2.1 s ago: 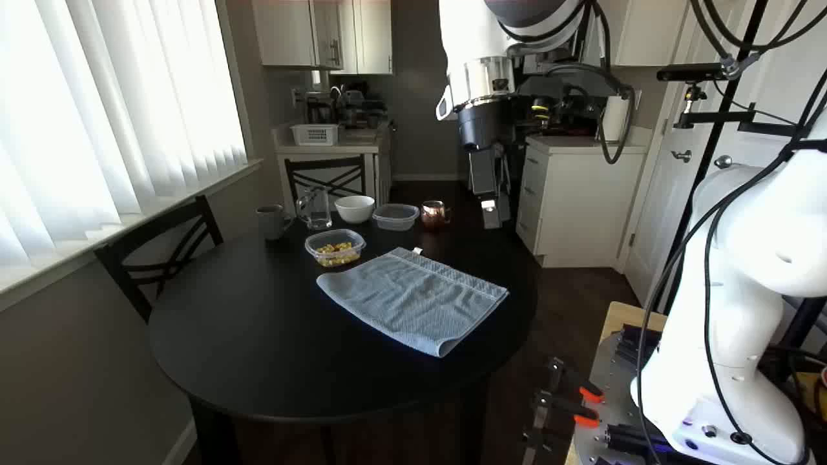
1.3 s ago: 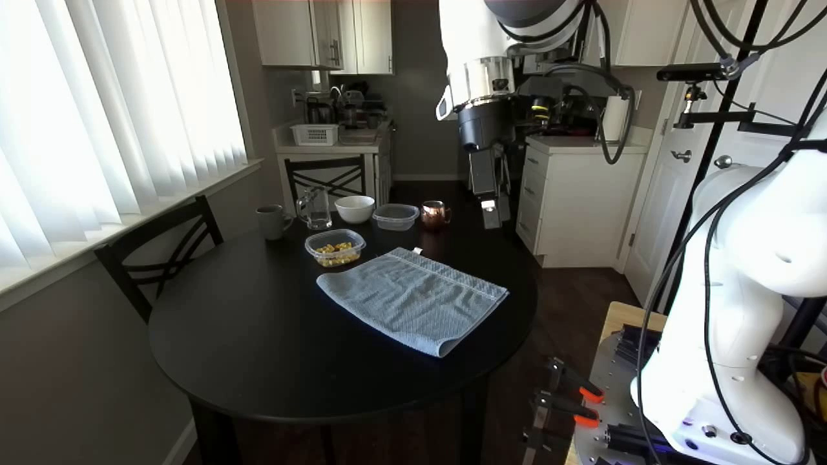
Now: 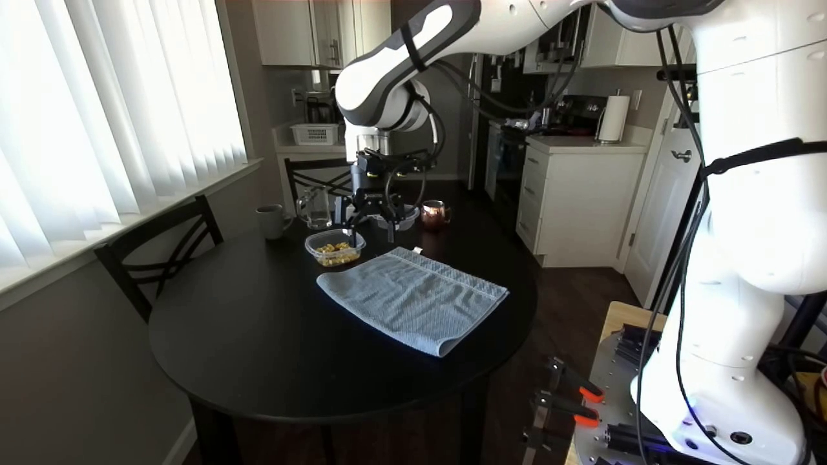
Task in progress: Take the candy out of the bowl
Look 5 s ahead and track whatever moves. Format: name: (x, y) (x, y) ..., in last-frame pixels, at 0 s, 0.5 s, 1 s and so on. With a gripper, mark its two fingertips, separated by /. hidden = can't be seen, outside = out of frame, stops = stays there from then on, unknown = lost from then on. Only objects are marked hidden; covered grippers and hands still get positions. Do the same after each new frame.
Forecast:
gripper: (391, 242)/(356, 247) (387, 241)/(351, 241) (368, 246)/(329, 243) (352, 254)/(314, 249) (327, 263)/(296, 252) (328, 254)/(308, 238) (348, 250)/(335, 232) (355, 260)/(345, 244) (351, 267)/(342, 252) (340, 266)/(332, 250) (340, 263)/(333, 245)

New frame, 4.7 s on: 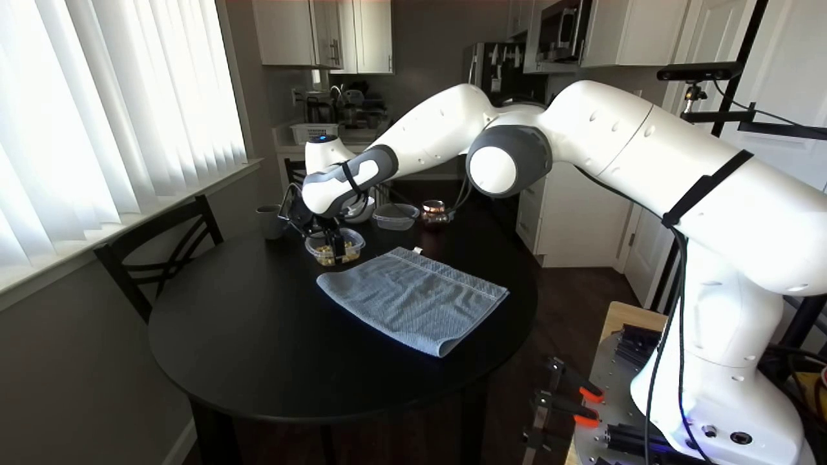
clear plastic container: (335, 247) (335, 247) (333, 246) (331, 245) (331, 244) (342, 240) (352, 237) (365, 236) (382, 237) (403, 239) (437, 233)
yellow wrapped candies: (335, 253) (335, 253) (334, 253) (333, 252) (333, 252) (343, 249) (352, 246) (363, 246) (379, 252) (399, 257) (424, 269)
gripper: (339, 262)/(331, 245) (341, 268)/(334, 250) (336, 263)/(332, 254) (333, 255)/(333, 253) (333, 251)/(332, 249) (336, 231)/(335, 230) (350, 224)/(349, 223) (368, 229)/(367, 229) (380, 224)/(378, 224) (404, 224)/(402, 225) (438, 208)/(437, 210)

